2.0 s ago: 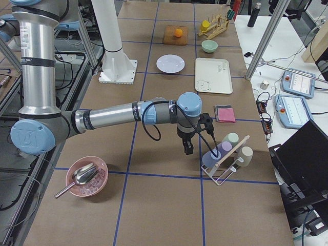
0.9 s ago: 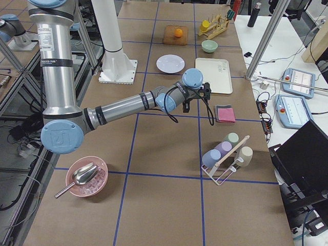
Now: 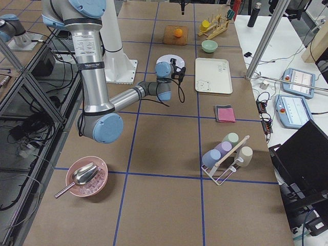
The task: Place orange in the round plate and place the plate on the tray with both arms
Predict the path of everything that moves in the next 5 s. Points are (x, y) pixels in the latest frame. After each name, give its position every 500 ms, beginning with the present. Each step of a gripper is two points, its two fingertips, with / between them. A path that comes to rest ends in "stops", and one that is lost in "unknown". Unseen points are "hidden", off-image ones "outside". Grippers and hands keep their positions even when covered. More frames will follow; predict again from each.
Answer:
orange: (178, 33) (178, 33) (178, 33) (178, 33) (179, 34) (179, 38) (178, 44) (176, 50) (170, 56) stops
left gripper: (175, 71)/(177, 73) (173, 69)/(174, 73) (170, 68)/(171, 72) (168, 67)/(169, 71) (168, 67)/(169, 71) (170, 66)/(171, 70) (173, 65)/(174, 69) (174, 65)/(174, 69) (172, 67)/(172, 71) (170, 66)/(171, 70) (169, 66)/(169, 69)
right gripper: (183, 14)/(183, 12) (182, 21)/(182, 18) (180, 28)/(180, 24) (179, 34)/(179, 30) (179, 36)/(179, 31) (179, 40)/(179, 36) (179, 46)/(179, 41) (177, 52)/(176, 47) (171, 58)/(171, 54) (173, 57)/(173, 52) (175, 55)/(175, 51)

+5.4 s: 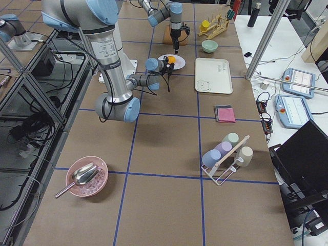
orange: (171, 60) (181, 56) (191, 53) (201, 51) (206, 58) (212, 65) (216, 70) stops
round white plate: (172, 63) (181, 59) (190, 55) (199, 52) (204, 59) (209, 67) (213, 72) stops
left gripper: (168, 65)/(168, 68) (175, 61)/(176, 64) (183, 57)/(183, 59) (190, 55)/(190, 57) (195, 60)/(195, 62) (200, 66)/(200, 68) (201, 70)/(201, 72) (195, 71)/(196, 73) (198, 80)/(200, 81) (206, 96)/(209, 96) (199, 125)/(203, 124)
right gripper: (176, 53)/(176, 49) (180, 45)/(180, 41) (184, 36)/(184, 33) (188, 29)/(188, 26) (188, 28)/(188, 26) (188, 28)/(188, 25) (188, 27)/(188, 25) (188, 27)/(188, 24) (187, 22)/(187, 19) (185, 14)/(185, 12) outside

